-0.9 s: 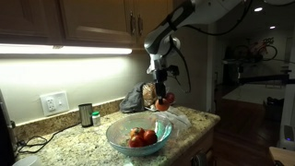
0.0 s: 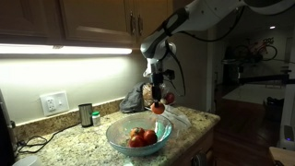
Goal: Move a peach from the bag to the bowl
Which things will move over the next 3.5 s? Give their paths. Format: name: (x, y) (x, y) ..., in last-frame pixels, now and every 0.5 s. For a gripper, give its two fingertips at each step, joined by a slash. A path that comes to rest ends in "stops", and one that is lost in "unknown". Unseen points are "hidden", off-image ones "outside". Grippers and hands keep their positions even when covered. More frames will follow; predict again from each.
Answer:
orange peach: (158, 108) (155, 111) (155, 113) (155, 117) (153, 120) (152, 123) (150, 126) (150, 126)
gripper: (159, 107)/(158, 108) (156, 109)/(154, 110) (156, 112)/(154, 113) (157, 116)/(155, 116) (156, 116)/(155, 116) (155, 113)/(153, 114) (154, 106)/(151, 107) (154, 101)/(151, 102)

